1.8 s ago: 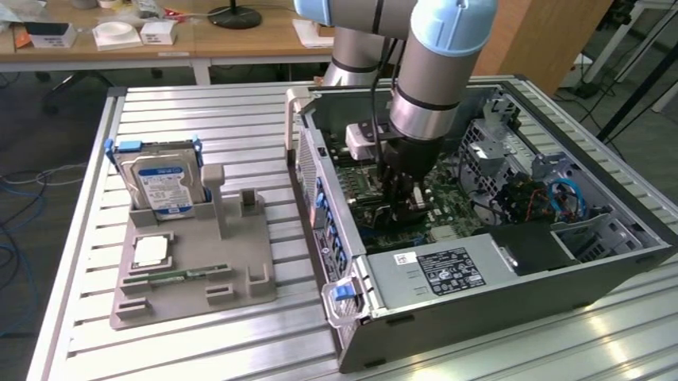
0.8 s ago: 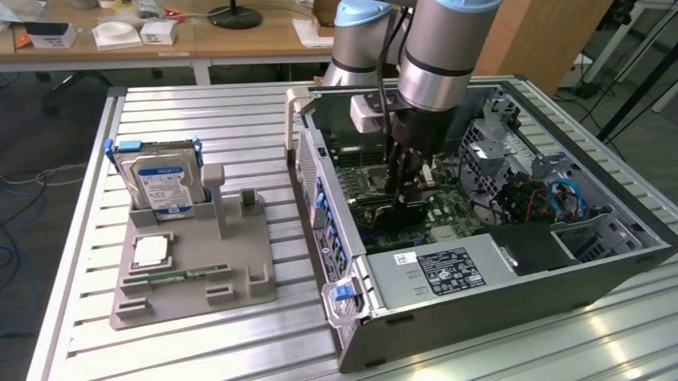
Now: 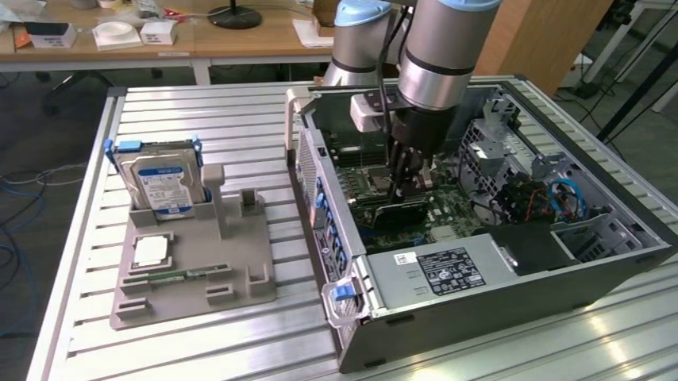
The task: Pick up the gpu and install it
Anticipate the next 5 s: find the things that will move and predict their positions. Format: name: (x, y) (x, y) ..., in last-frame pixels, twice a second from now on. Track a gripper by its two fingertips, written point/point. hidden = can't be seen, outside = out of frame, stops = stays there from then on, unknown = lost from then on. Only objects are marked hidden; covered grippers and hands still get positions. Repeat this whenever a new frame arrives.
gripper: (392, 196)/(396, 203) (394, 199)/(394, 199) (394, 199)/(394, 199) (394, 199)/(394, 199) (394, 199)/(394, 199) (392, 202)/(392, 202) (391, 205)/(391, 205) (390, 206)/(390, 206) (392, 198)/(392, 198) (383, 194)/(383, 195) (370, 193)/(370, 193)

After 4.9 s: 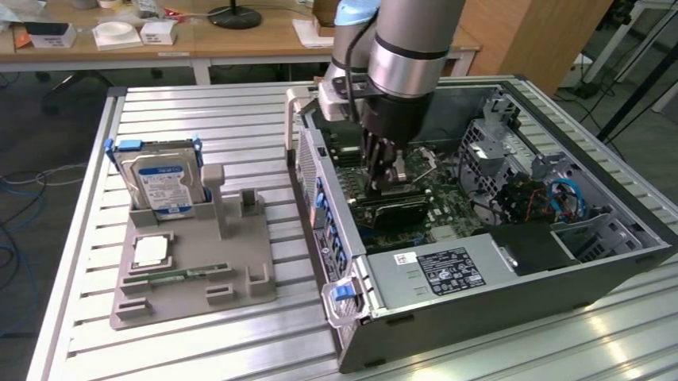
gripper: (372, 194)/(372, 194) (359, 191)/(359, 191) (347, 193)/(347, 193) (343, 195)/(343, 196) stops

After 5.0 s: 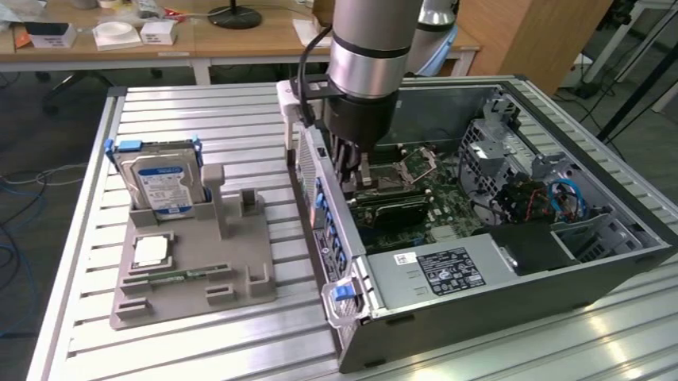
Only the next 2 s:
gripper: (342, 197)/(342, 197) (341, 198)/(341, 199) (343, 197)/(343, 197) (353, 193)/(353, 193) (366, 190)/(366, 191)

